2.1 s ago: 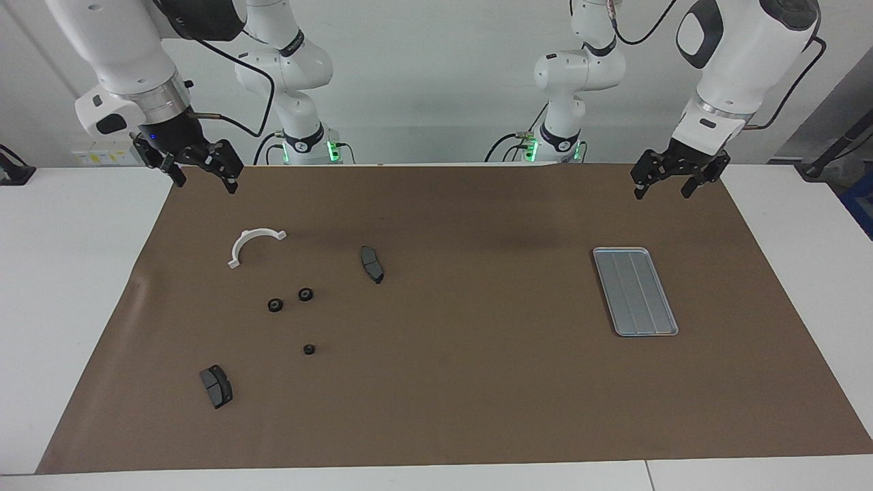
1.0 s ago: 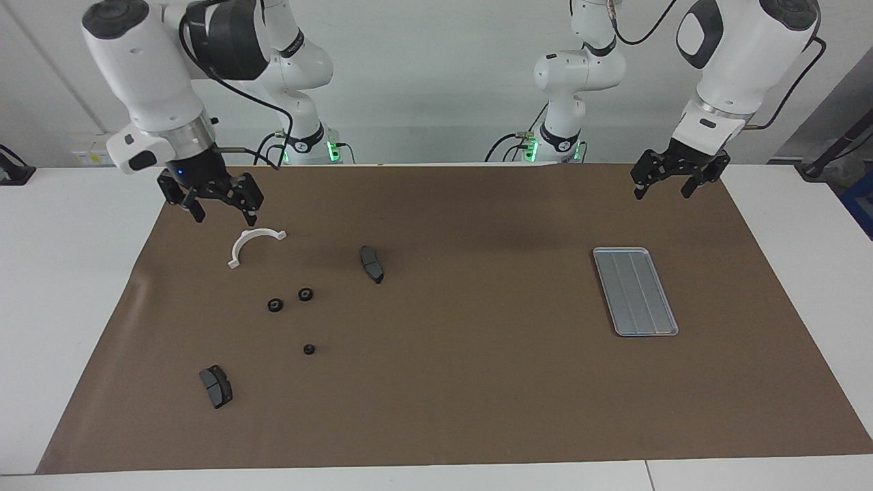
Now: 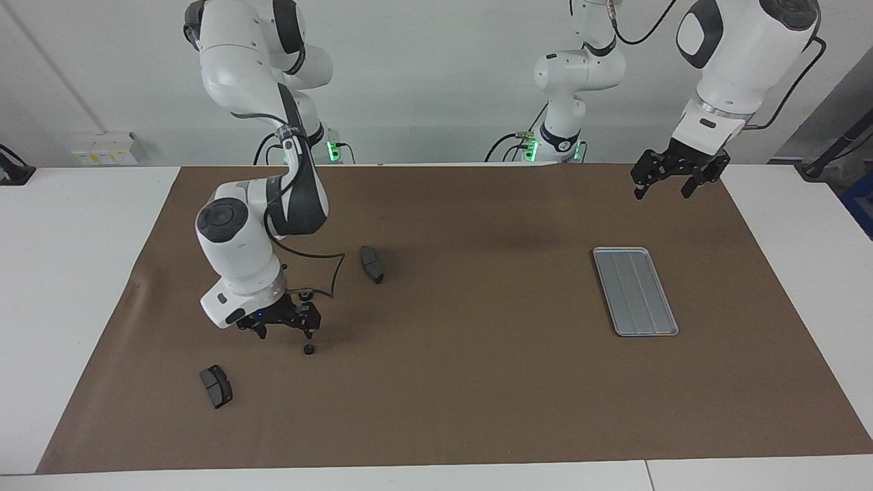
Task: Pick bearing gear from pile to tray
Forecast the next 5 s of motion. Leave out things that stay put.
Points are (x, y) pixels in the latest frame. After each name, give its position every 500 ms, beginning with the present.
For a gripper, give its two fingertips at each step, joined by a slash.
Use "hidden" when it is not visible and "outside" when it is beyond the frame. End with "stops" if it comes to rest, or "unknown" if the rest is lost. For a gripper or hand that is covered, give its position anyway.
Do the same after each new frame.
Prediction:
small black bearing gear: (310, 349) (310, 349) (310, 349) (310, 349) (310, 349) (311, 349) (425, 299) (451, 293) (459, 298) stops
robot's left gripper: (642, 195)/(686, 193) (642, 195)/(686, 193) (642, 195)/(686, 193) (642, 195)/(686, 193) (642, 195)/(686, 193) (642, 195)/(686, 193) (642, 195)/(686, 193) (642, 195)/(686, 193) (639, 195)/(683, 193) (632, 196)/(676, 195) (571, 207)/(613, 204)
robot's right gripper: (277, 343)/(318, 343) (283, 348)/(323, 347) (295, 350)/(317, 349) (296, 349)/(317, 348) (301, 349)/(311, 349) (334, 332)/(345, 333) (424, 296)/(434, 298) (460, 295)/(469, 297) (452, 292)/(472, 297) (423, 283)/(461, 293) (347, 294)/(389, 303)

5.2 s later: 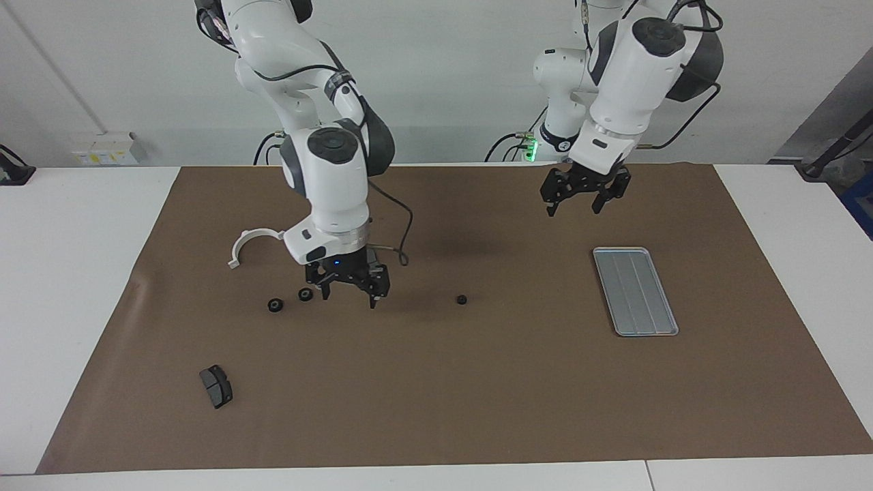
small black bearing gear: (461, 299) (461, 299) (461, 299) (461, 299) (461, 299) (461, 299) (461, 299) (481, 307) (523, 314) (589, 307) (622, 298)
black bearing gear: (274, 304) (274, 304) (274, 304) (274, 304) (274, 304) (274, 304) (274, 304) (272, 305) (271, 306) (303, 295) (353, 279)
robot's left gripper: (541, 220)/(583, 217) (485, 269)/(525, 265) (456, 300)/(494, 295) (452, 304)/(487, 300) (446, 300)/(475, 298) (452, 301)/(471, 299) (456, 301)/(467, 300) (459, 302)/(468, 301) (543, 318)/(552, 317) (628, 300)/(637, 300) (615, 297)/(634, 297)
robot's right gripper: (313, 300)/(356, 307) (261, 309)/(303, 309) (253, 304)/(292, 299) (253, 303)/(290, 295) (260, 303)/(285, 298) (260, 307)/(284, 302) (261, 306)/(282, 302) (261, 306)/(281, 302) (264, 306)/(278, 304) (282, 293)/(297, 292) (370, 274)/(385, 276)

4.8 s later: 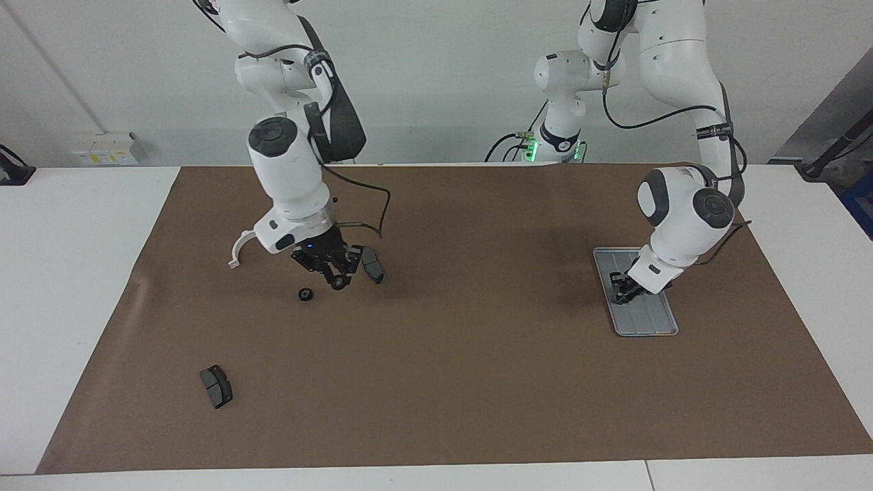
black bearing gear: (338, 282) (396, 280) (449, 285) (451, 291) (452, 295) (452, 295) (452, 295) (452, 295) (452, 295) (452, 295) (541, 318)
robot's left gripper: (623, 298)/(632, 298) (611, 296)/(645, 297) (594, 299)/(632, 296) (553, 298)/(588, 291) (484, 307)/(517, 299) (451, 302)/(483, 297) (443, 305)/(471, 299) (441, 303)/(467, 297) (443, 300)/(458, 297) (457, 307)/(470, 304) (564, 318)/(578, 314)
robot's right gripper: (327, 282)/(342, 282) (414, 274)/(428, 277) (445, 287)/(457, 291) (436, 284)/(468, 294) (384, 282)/(423, 292) (310, 288)/(352, 288) (284, 302)/(322, 292) (287, 294)/(324, 284) (292, 292)/(317, 285) stops

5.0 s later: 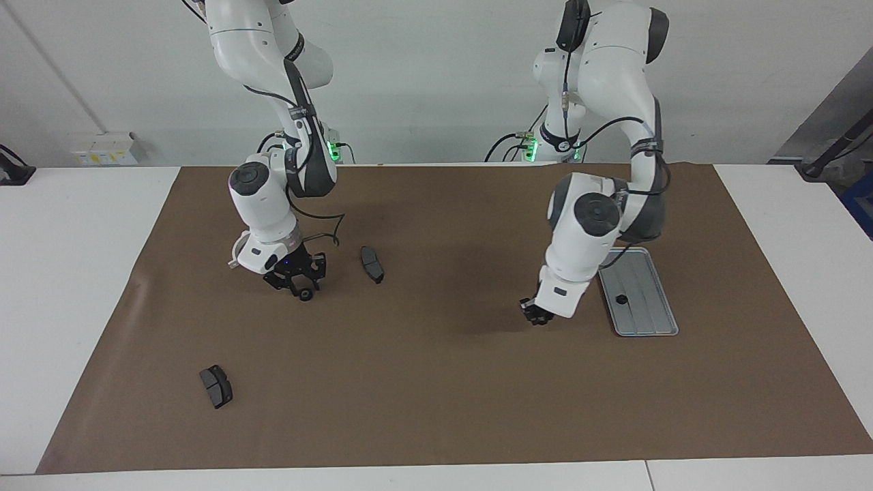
black bearing gear: (537, 319) (599, 291) (618, 276) stops
black bearing gear: (306, 293) (307, 294) (321, 286) (402, 277) (454, 292) (456, 295) stops
robot's left gripper: (558, 320)/(571, 315) (618, 292)/(632, 291) (615, 277)/(628, 278) (612, 274)/(642, 274) (613, 274)/(650, 274) (583, 279)/(620, 274) (559, 286)/(594, 277) (481, 294)/(518, 284) (452, 303)/(487, 294) (453, 307)/(484, 299) (440, 303)/(470, 296)
robot's right gripper: (296, 293)/(316, 288) (298, 293)/(311, 290) (314, 284)/(327, 283) (393, 273)/(406, 275) (449, 289)/(461, 292) (453, 294)/(467, 298) (428, 291)/(465, 300) (337, 295)/(380, 304) (260, 284)/(306, 290) (186, 240)/(235, 246) (147, 192)/(196, 196)

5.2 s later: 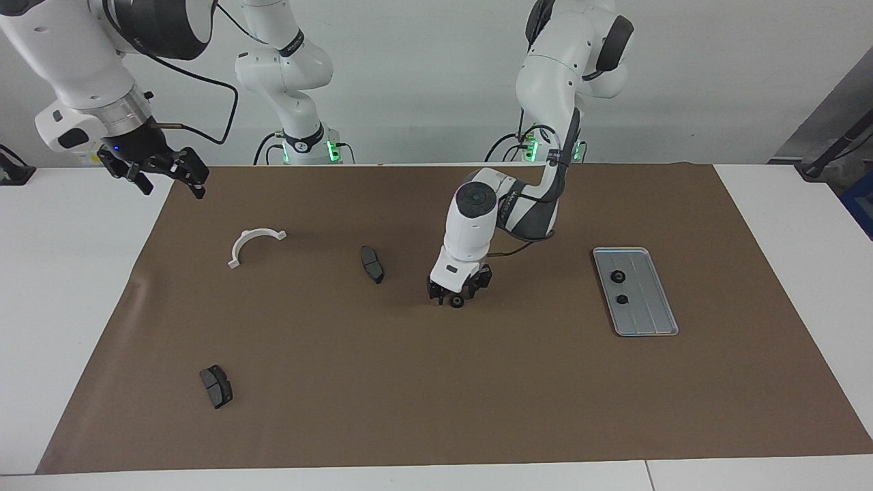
black bearing gear: (457, 301) (457, 301) (457, 301) (458, 302) (498, 313) (577, 310) (628, 301) (644, 303) stops
robot's left gripper: (441, 303)/(469, 297) (443, 303)/(467, 298) (446, 303)/(462, 299) (450, 303)/(463, 300) (512, 319)/(526, 314) (603, 299)/(617, 297) (642, 297)/(656, 296) (634, 293)/(669, 291) (657, 251)/(701, 249) (672, 191)/(721, 189) (667, 198)/(715, 196)
robot's right gripper: (150, 191)/(199, 195) (153, 190)/(201, 194) (160, 192)/(209, 194) (171, 189)/(221, 192) (174, 185)/(223, 188) stops

